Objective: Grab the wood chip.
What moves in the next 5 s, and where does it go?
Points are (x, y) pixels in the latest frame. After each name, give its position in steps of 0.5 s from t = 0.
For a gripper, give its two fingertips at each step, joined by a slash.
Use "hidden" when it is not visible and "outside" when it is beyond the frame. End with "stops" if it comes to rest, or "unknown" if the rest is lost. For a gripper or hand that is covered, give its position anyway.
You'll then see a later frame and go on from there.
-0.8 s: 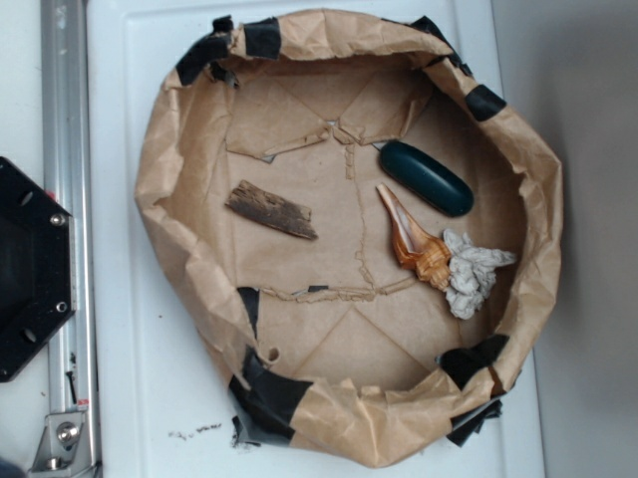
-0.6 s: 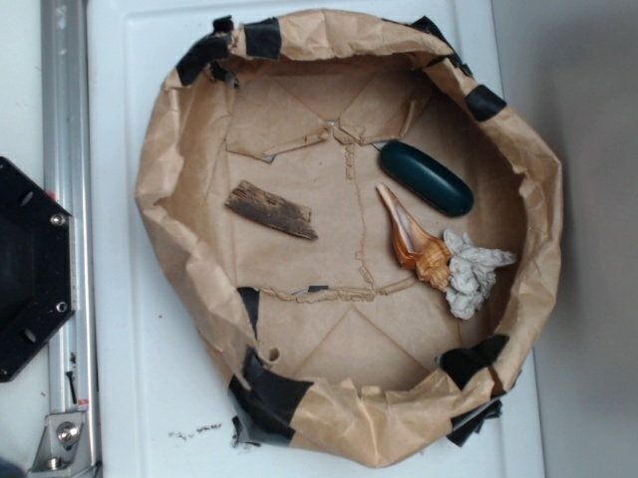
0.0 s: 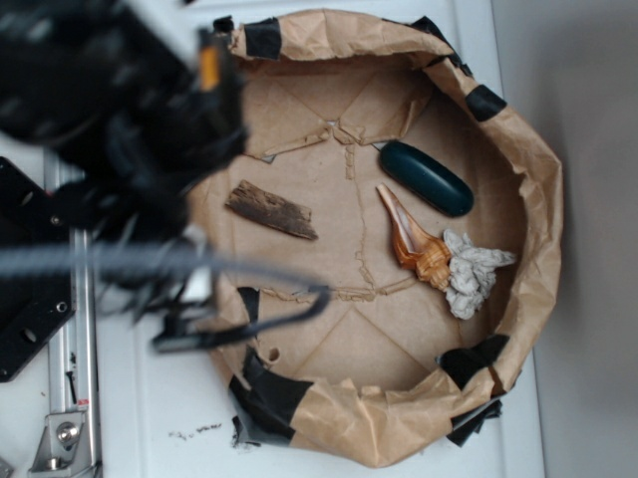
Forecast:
brown wood chip: (271, 209) (271, 209) (271, 209) (269, 208) (267, 207) (264, 206) hidden hidden (265, 206) hidden (283, 193)
black robot gripper: (164, 164)/(140, 254) (296, 156)/(282, 230) (293, 162)/(277, 234) (285, 166)/(269, 236) (275, 169)/(258, 235) (268, 174)/(251, 232) (272, 185)/(259, 224) (273, 187)/(261, 223) (270, 178)/(252, 233) (284, 179)/(264, 237) (288, 177)/(273, 218)

